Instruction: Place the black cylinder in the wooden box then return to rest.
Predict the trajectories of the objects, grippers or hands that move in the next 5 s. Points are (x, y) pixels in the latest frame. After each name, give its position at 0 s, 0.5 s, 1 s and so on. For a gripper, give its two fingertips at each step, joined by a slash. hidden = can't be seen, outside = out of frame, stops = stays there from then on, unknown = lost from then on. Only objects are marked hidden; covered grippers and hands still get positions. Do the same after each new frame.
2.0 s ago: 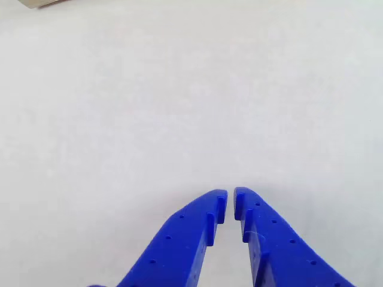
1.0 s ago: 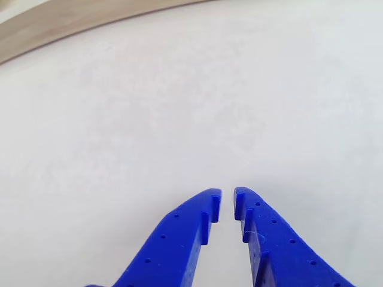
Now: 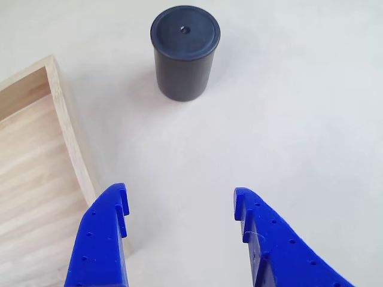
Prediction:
black cylinder: (184, 53) (202, 115) (179, 132) (159, 149) (153, 175) (168, 201) (177, 204) (186, 206) stops
blue gripper: (121, 185)/(238, 189) (116, 185)/(238, 189) (107, 185)/(238, 189) (99, 186)/(238, 189) (98, 186)/(238, 189) (98, 186)/(238, 189) (113, 185)/(238, 189) (127, 185)/(238, 189) stops

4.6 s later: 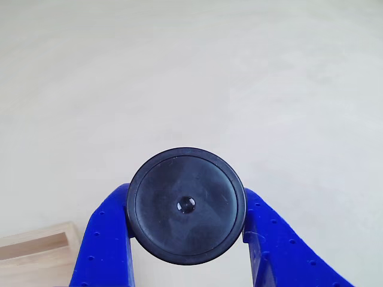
black cylinder: (186, 206) (186, 206) (186, 206) (186, 206) (186, 206) (186, 206) (186, 206) (186, 207) (184, 210) (186, 204) (181, 165)
blue gripper: (128, 185)/(238, 189) (128, 184)/(238, 189) (128, 184)/(238, 189) (128, 184)/(238, 189) (128, 184)/(238, 189) (128, 184)/(238, 189) (128, 184)/(238, 189) (120, 185)/(238, 189) (88, 187)/(238, 189) (85, 187)/(238, 189) (113, 187)/(238, 189)

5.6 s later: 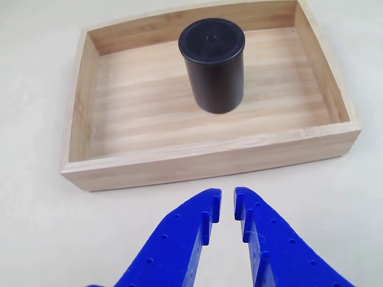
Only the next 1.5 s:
black cylinder: (214, 64) (212, 6) hidden hidden

